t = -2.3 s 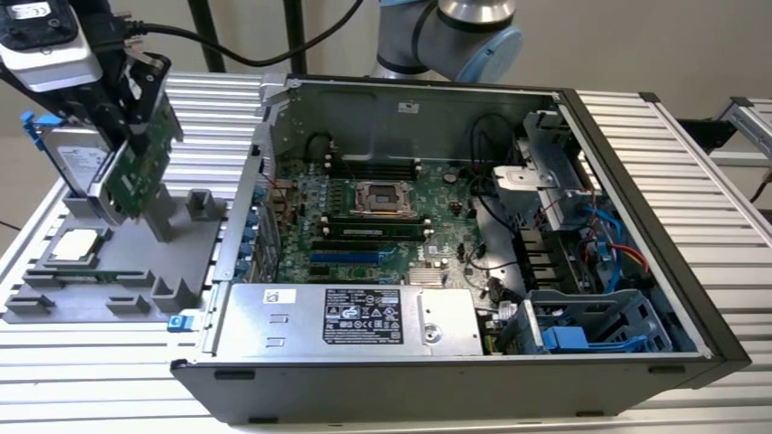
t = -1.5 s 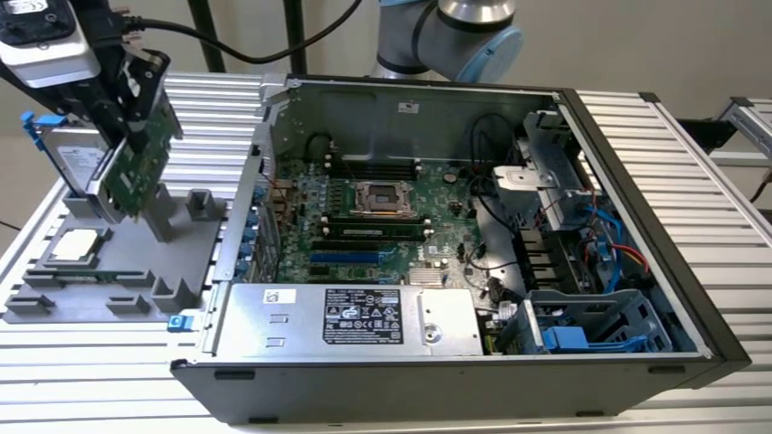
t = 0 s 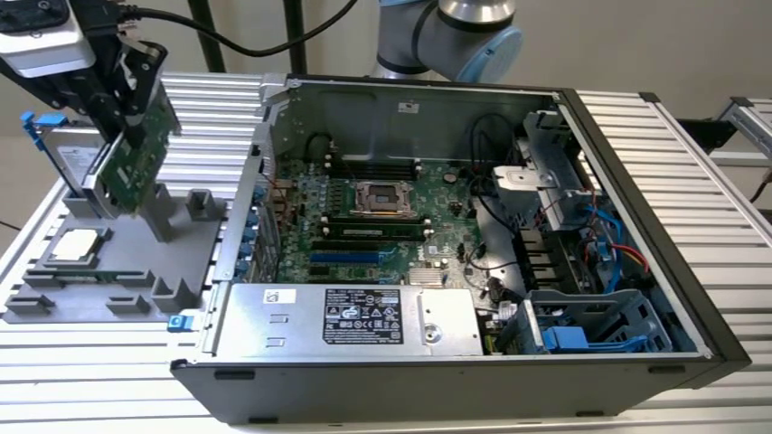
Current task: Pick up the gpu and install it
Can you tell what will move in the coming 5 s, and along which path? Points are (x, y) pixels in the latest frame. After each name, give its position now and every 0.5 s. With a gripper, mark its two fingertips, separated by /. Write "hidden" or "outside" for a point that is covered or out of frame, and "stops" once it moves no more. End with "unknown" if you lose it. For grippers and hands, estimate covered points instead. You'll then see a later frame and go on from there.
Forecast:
green graphics card: (130, 154) (129, 152) (128, 149) (127, 148) (126, 146) (125, 143) (124, 142) (123, 140) stops
gripper: (130, 142)/(130, 142) (129, 140)/(129, 140) (128, 138)/(128, 138) (127, 136)/(127, 136) (126, 134)/(126, 134) (125, 132)/(125, 132) (124, 130)/(124, 130) stops

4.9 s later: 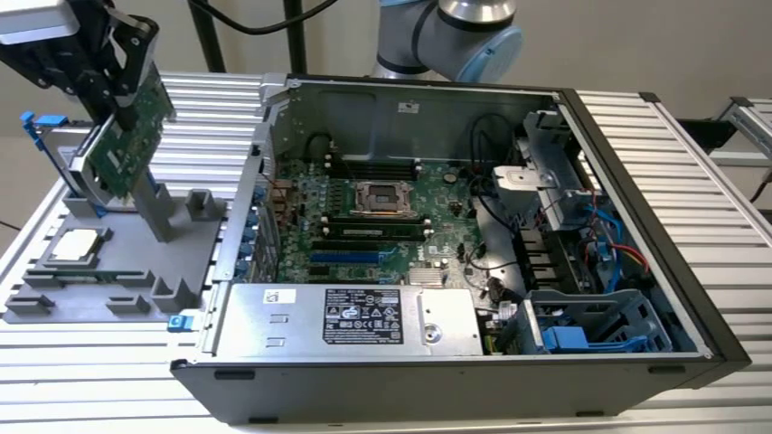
green graphics card: (122, 136) (121, 135) (120, 133) (118, 130) (116, 127) (114, 124) (113, 121) (112, 119) stops
gripper: (122, 125)/(122, 125) (121, 124)/(121, 124) (120, 121)/(120, 121) (118, 118)/(118, 118) (116, 114)/(116, 114) (114, 110)/(114, 110) (112, 107)/(112, 107) (111, 105)/(111, 105) (110, 103)/(110, 103) stops

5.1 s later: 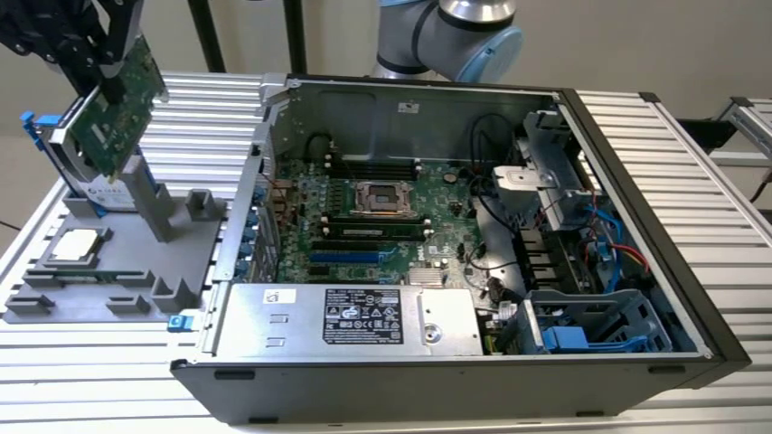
green graphics card: (109, 113) (111, 113) (116, 113) (121, 113) (126, 114) (131, 115) (137, 115) (142, 115) (147, 116) (153, 116) (157, 117)
gripper: (108, 99)/(108, 99) (110, 99)/(110, 99) (115, 99)/(115, 99) (121, 99)/(121, 99) (127, 99)/(127, 99) (132, 100)/(132, 100) (137, 100)/(137, 100) (142, 100)/(142, 100) (147, 100)/(147, 100) (152, 100)/(152, 100) (157, 101)/(157, 101)

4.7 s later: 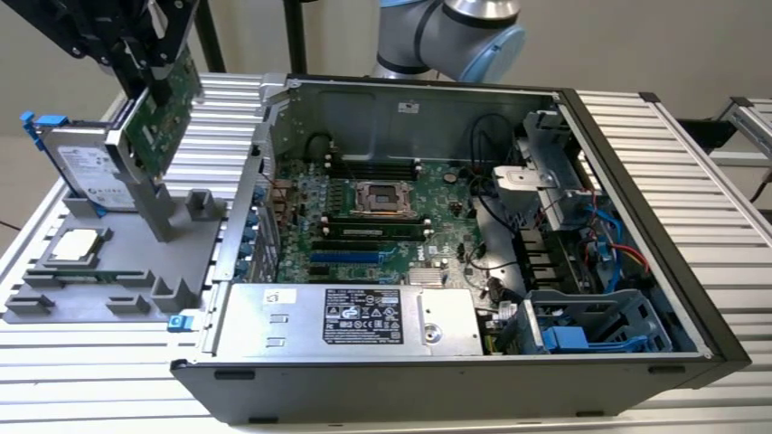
green graphics card: (154, 117) (159, 117) (164, 117) (168, 118) (173, 118) (178, 119) (183, 119) (187, 120) (191, 121) (196, 121) (200, 122)
gripper: (154, 100)/(154, 100) (159, 101)/(159, 101) (164, 101)/(164, 101) (169, 101)/(169, 101) (174, 101)/(174, 101) (179, 101)/(179, 101) (183, 101)/(183, 101) (188, 102)/(188, 102) (193, 102)/(193, 102) (197, 102)/(197, 102) (201, 102)/(201, 102)

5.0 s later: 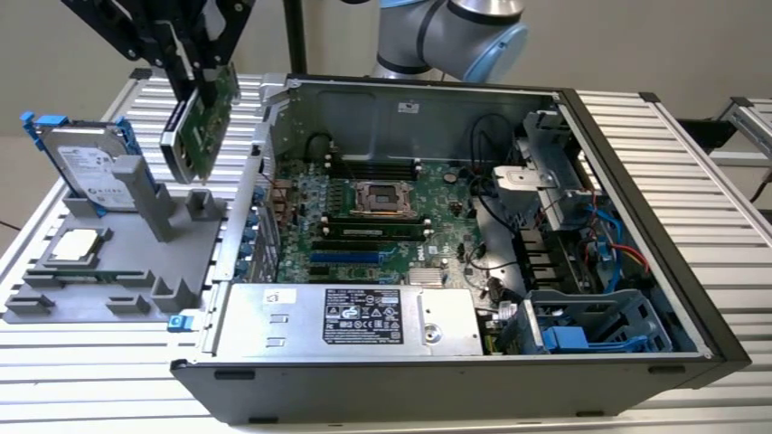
green graphics card: (200, 122) (204, 123) (208, 123) (212, 123) (216, 124) (221, 124) (225, 124) (229, 125) (235, 125) (240, 126) (245, 126)
gripper: (201, 102)/(201, 102) (206, 102)/(206, 102) (210, 102)/(210, 102) (214, 102)/(214, 102) (218, 103)/(218, 103) (222, 103)/(222, 103) (227, 103)/(227, 103) (232, 103)/(232, 103) (237, 103)/(237, 103) (242, 103)/(242, 103) (248, 104)/(248, 104)

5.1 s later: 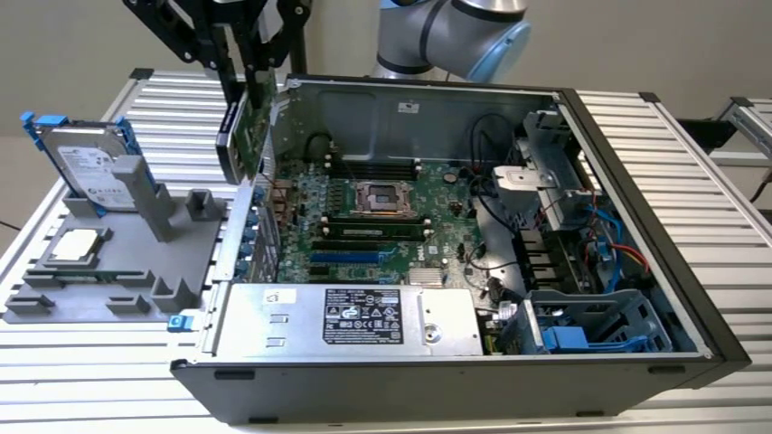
green graphics card: (246, 127) (251, 127) (256, 128) (261, 129) (266, 129) (270, 129) (276, 130) (280, 130) (284, 131) (289, 131) (292, 131)
gripper: (249, 104)/(249, 104) (254, 104)/(254, 104) (260, 104)/(260, 104) (265, 104)/(265, 104) (270, 104)/(270, 104) (275, 105)/(275, 105) (280, 105)/(280, 105) (285, 105)/(285, 105) (290, 105)/(290, 105) (294, 105)/(294, 105) (299, 105)/(299, 105)

